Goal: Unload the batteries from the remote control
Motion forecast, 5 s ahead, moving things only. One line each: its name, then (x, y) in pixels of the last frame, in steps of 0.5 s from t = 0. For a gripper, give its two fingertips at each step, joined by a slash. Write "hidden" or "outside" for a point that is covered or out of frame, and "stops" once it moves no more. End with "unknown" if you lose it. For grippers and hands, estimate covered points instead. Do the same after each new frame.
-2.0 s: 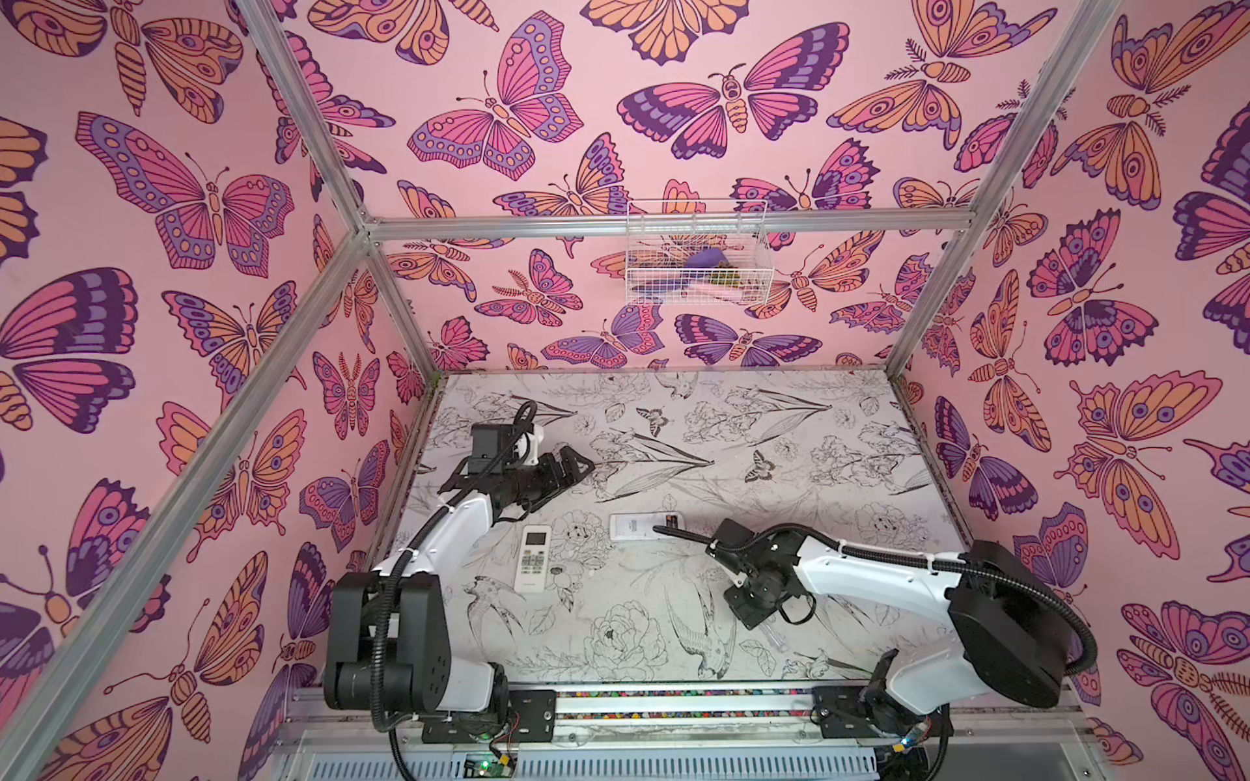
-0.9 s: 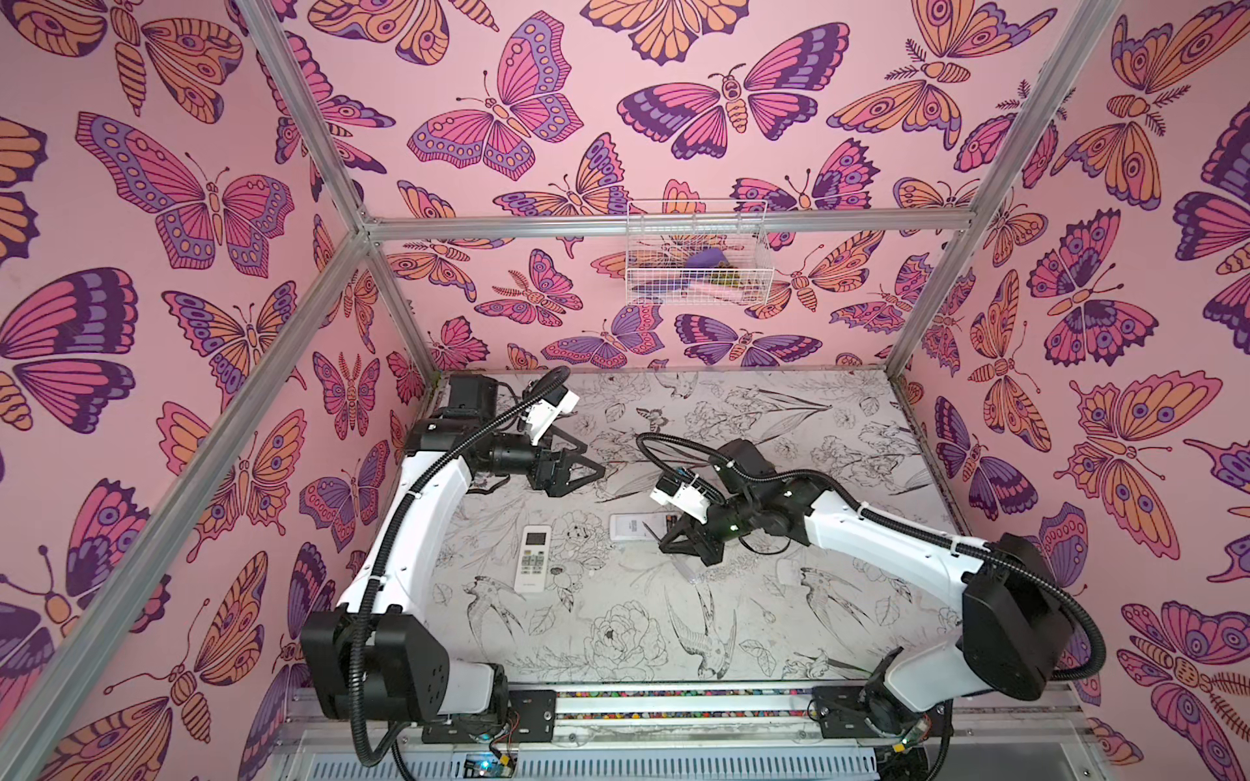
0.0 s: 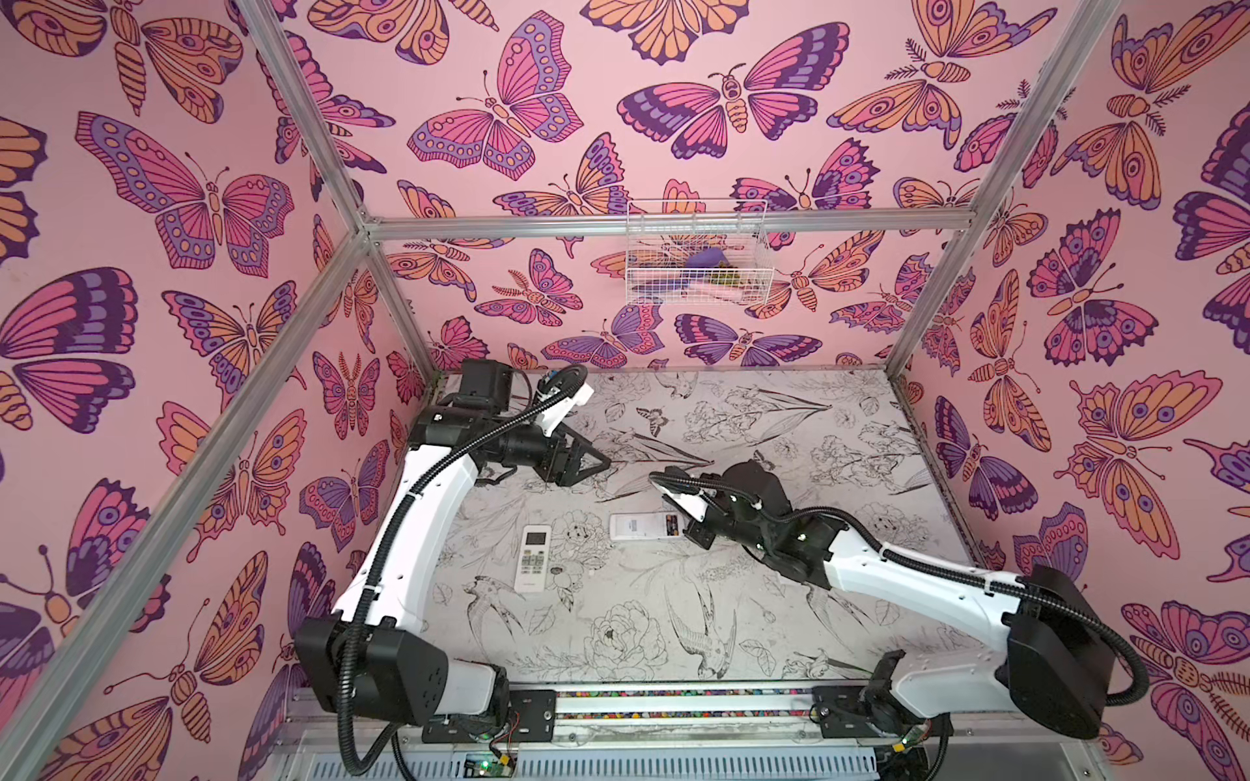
clear-handled screwdriver: hidden hidden hidden (658, 494) (657, 492) (656, 489) (655, 485) (652, 480) (648, 463) (650, 453) (655, 450)
left gripper: (607, 467)/(609, 459) (619, 465)/(619, 459) (631, 473)/(631, 466) (637, 481)/(639, 473) (634, 484)/(634, 478) (628, 481)/(628, 476) (622, 477)/(622, 473) (613, 473)/(613, 469) (609, 459)/(609, 455) (611, 451)/(611, 447) (616, 448)/(616, 444)
right gripper: (687, 537)/(685, 529) (666, 539)/(664, 533) (656, 527)/(654, 519) (655, 511)/(654, 501) (656, 506)/(656, 493) (671, 505)/(668, 490) (690, 504)/(683, 487) (709, 504)/(699, 484) (744, 490)/(736, 469) (717, 455)/(715, 447) (694, 445)/(692, 437)

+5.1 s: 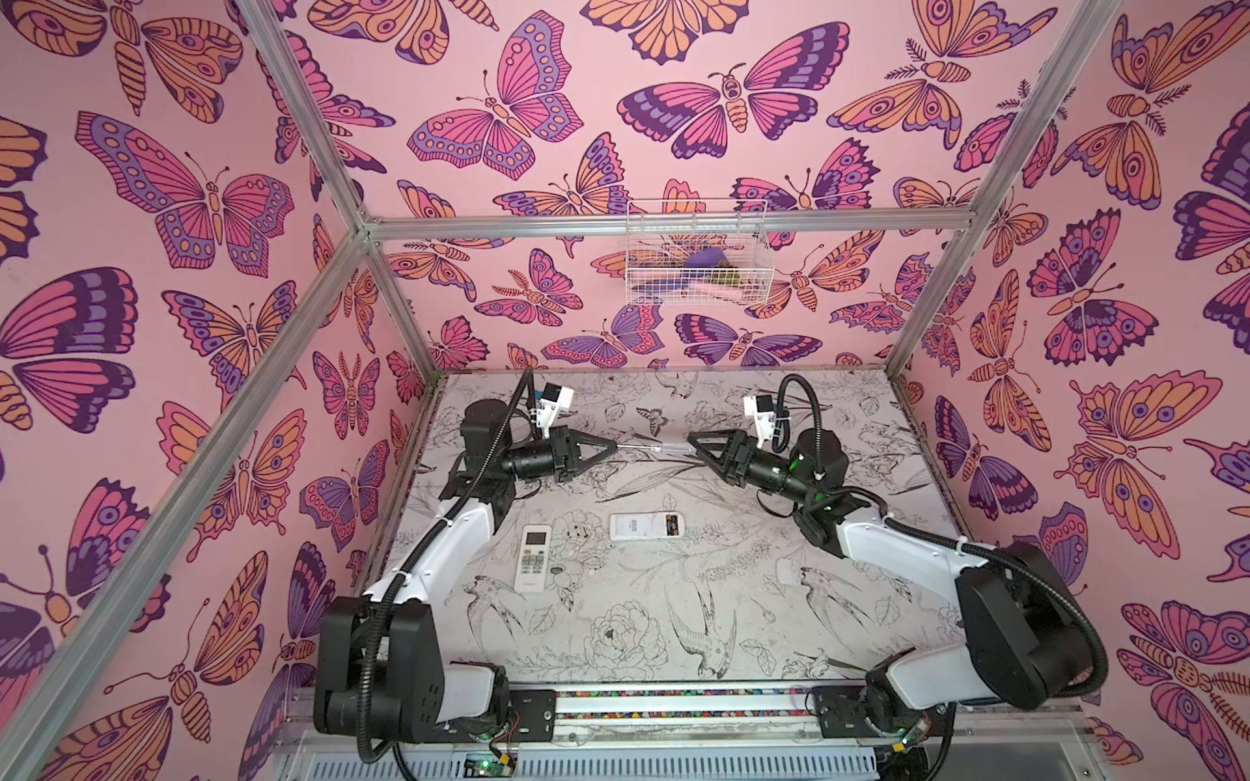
clear-handled screwdriver: (656, 449) (658, 448) (658, 446) (658, 445) (664, 448) (702, 462) (730, 480) (739, 496) (723, 503) (698, 501) (687, 502)
left gripper: (617, 447)/(617, 443) (620, 446)/(620, 442) (622, 444)/(622, 440) (623, 444)/(623, 439) (620, 443)/(620, 435) (615, 440)/(616, 434) (624, 476)/(627, 462) (635, 515)/(638, 476) (636, 544)/(639, 505) (632, 549)/(635, 510) (634, 546)/(635, 515)
right gripper: (689, 443)/(687, 435) (674, 440)/(672, 433) (661, 440)/(660, 433) (652, 441)/(652, 436) (661, 444)/(661, 440) (703, 459)/(703, 455) (732, 478)/(732, 474) (741, 494)/(741, 490) (725, 503)/(725, 499) (700, 499)/(700, 495) (689, 499)/(689, 495)

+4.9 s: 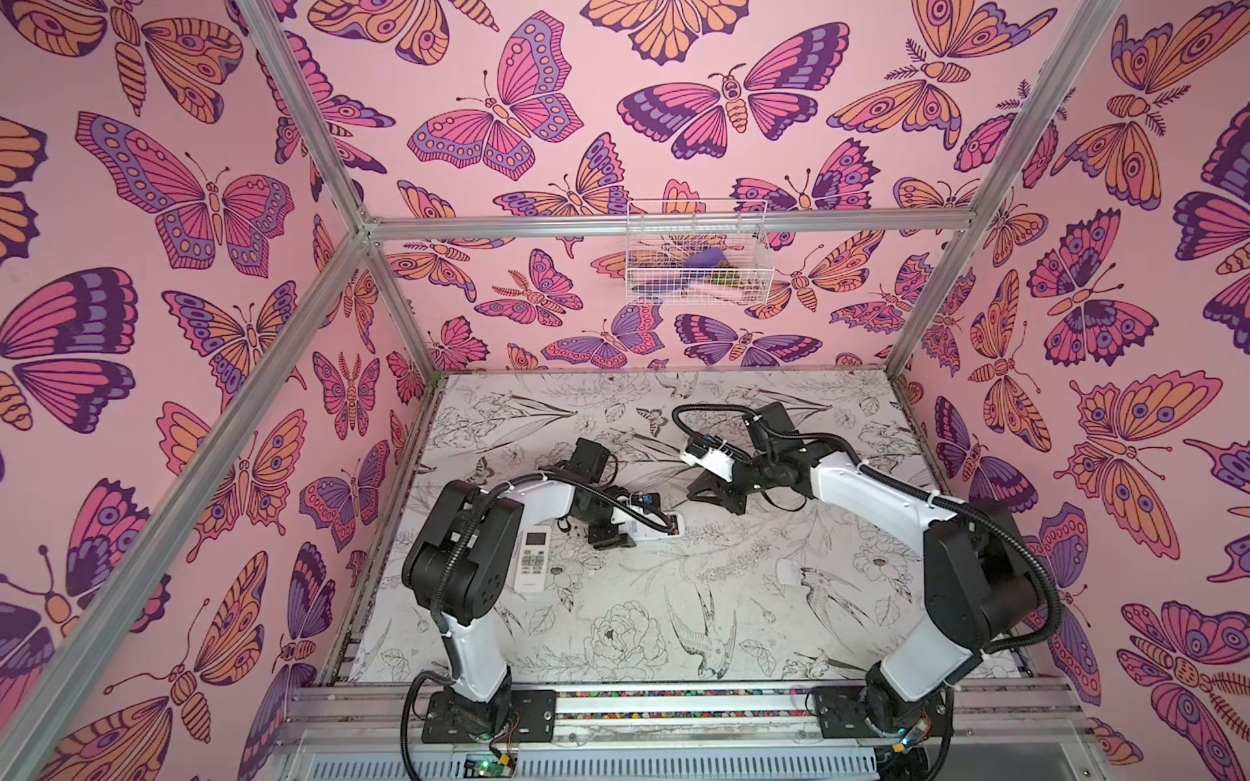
clear-handled screwdriver: (687, 500) (686, 513) stops
right gripper: (689, 496)/(689, 492) (685, 511)/(685, 507) (685, 517)/(685, 513) (684, 519)/(684, 515) (680, 516)/(680, 512) (684, 519)/(684, 515) (685, 520)/(685, 516) (685, 521)/(685, 517) (685, 524)/(685, 520) (686, 525)/(686, 521) (692, 516)/(692, 512)

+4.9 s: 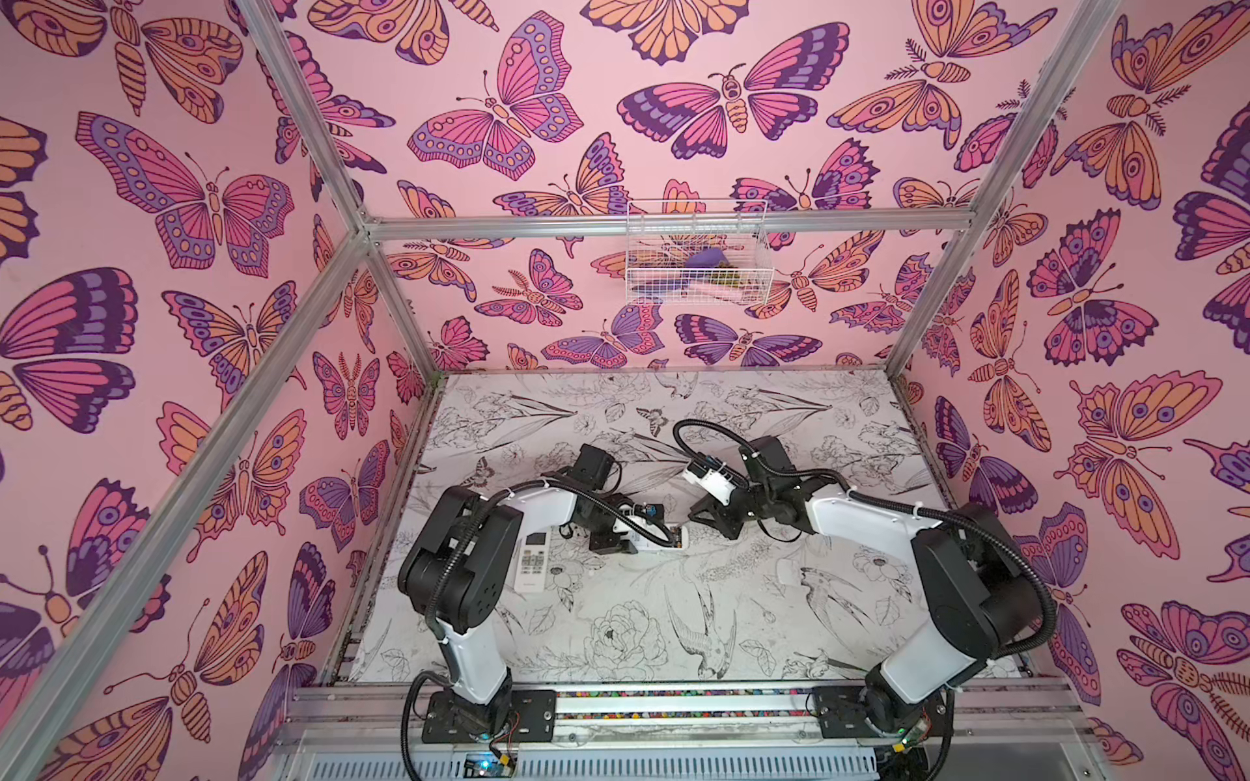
white remote with open battery compartment: (648, 537) (650, 537) (651, 537) (652, 535) (652, 532) (652, 527) (651, 516) (649, 504) stops
small black battery: (676, 537) (677, 536) (678, 535) (679, 533) (680, 530) (680, 525) (677, 514) (674, 501) stops
left gripper: (637, 553)/(639, 523) (638, 551)/(640, 522) (639, 550)/(641, 521) (640, 548)/(641, 519) (640, 546)/(641, 517) (639, 542)/(641, 513) (638, 531)/(638, 502) (637, 520)/(637, 490) stops

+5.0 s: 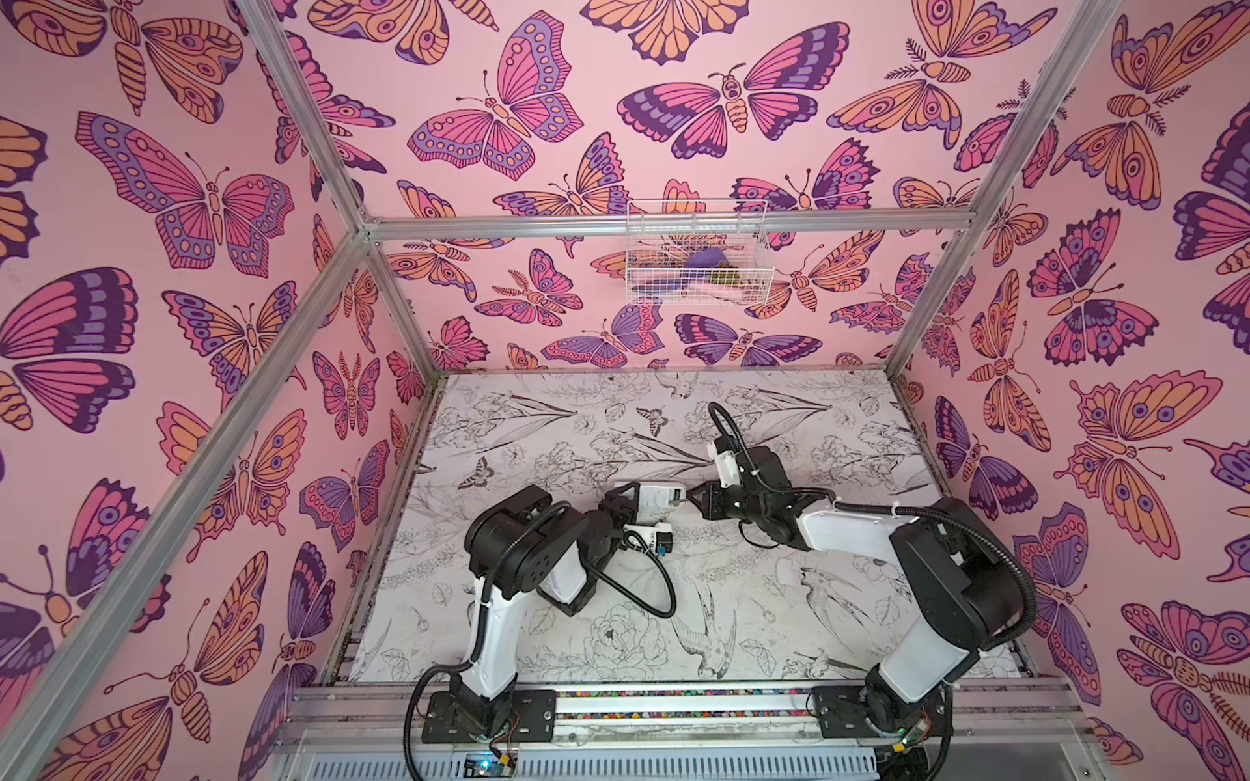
white remote with open battery compartment: (648, 500) (650, 500) (639, 487) (628, 475) (616, 471) (608, 506) (607, 517) stops
clear-handled screwdriver: (687, 498) (695, 500) (706, 508) (716, 517) (724, 523) (705, 525) (693, 525) (690, 526) (681, 522) (668, 519) (658, 515)
small black battery: (676, 496) (678, 496) (671, 509) (664, 522) (658, 533) stops
left gripper: (639, 517)/(639, 484) (639, 517)/(639, 484) (636, 505)/(628, 476) (633, 492)/(618, 467) (628, 490)/(606, 468) (616, 523)/(594, 504) (613, 531)/(592, 514) (616, 530)/(592, 510) (617, 522)/(593, 501) (603, 507)/(587, 490) (589, 495)/(581, 483)
right gripper: (687, 498)/(687, 494) (695, 500)/(695, 496) (706, 508)/(706, 504) (716, 517)/(716, 513) (724, 523)/(724, 519) (705, 523)/(705, 519) (693, 525)/(693, 521) (690, 526)/(690, 523) (681, 522)/(681, 519) (666, 519)/(666, 515) (657, 515)/(657, 511)

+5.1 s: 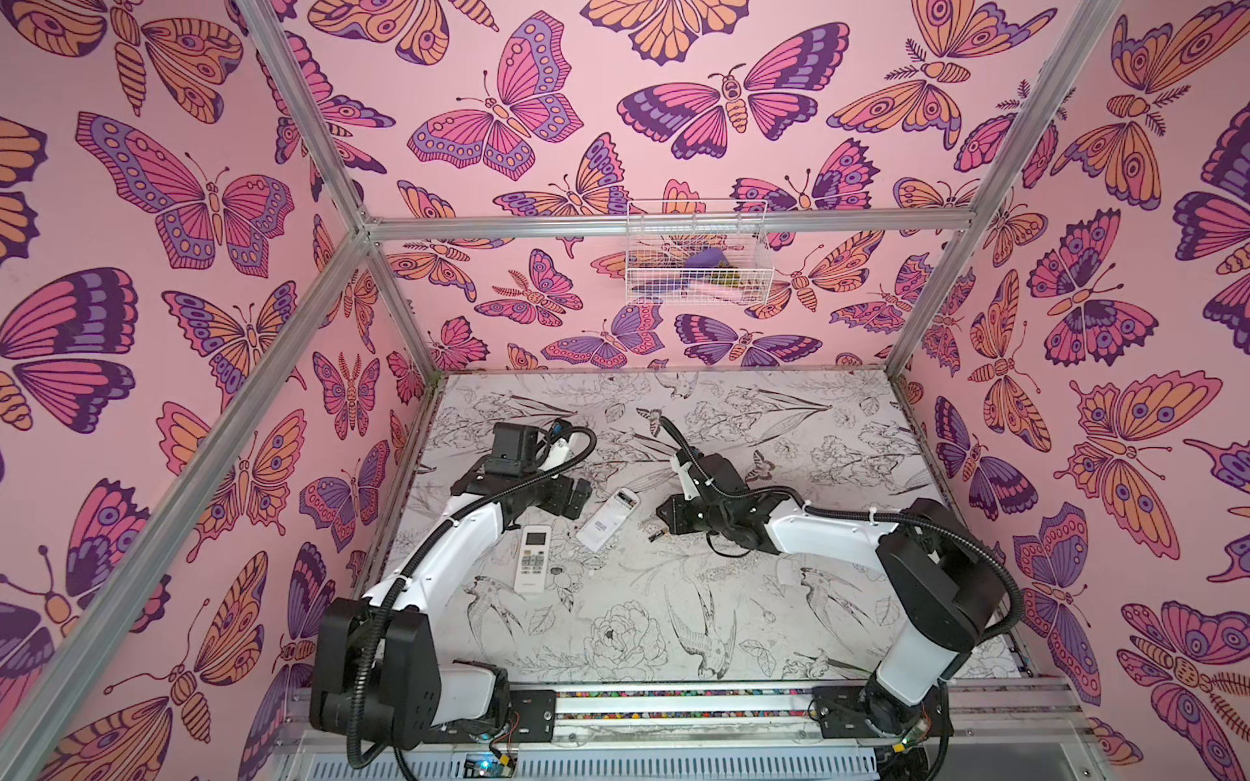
clear-handled screwdriver: (656, 514) (648, 506) (639, 494) (622, 490) (607, 493) (597, 501) (603, 498) (613, 499) (609, 501) (601, 501) (598, 502)
left gripper: (588, 494)/(580, 482) (582, 488)/(576, 478) (580, 486)/(574, 476) (576, 484)/(570, 474) (576, 485)/(571, 475) (582, 491)/(575, 479) (588, 507)/(579, 486) (586, 534)/(575, 504) (583, 549)/(571, 514) stops
right gripper: (656, 514)/(656, 510) (648, 506)/(648, 502) (639, 492)/(639, 488) (622, 488)/(622, 484) (607, 491)/(607, 487) (597, 499)/(596, 495) (603, 496)/(601, 492) (613, 497)/(611, 493) (609, 499)/(607, 495) (601, 499)/(599, 496) (598, 502)/(596, 498)

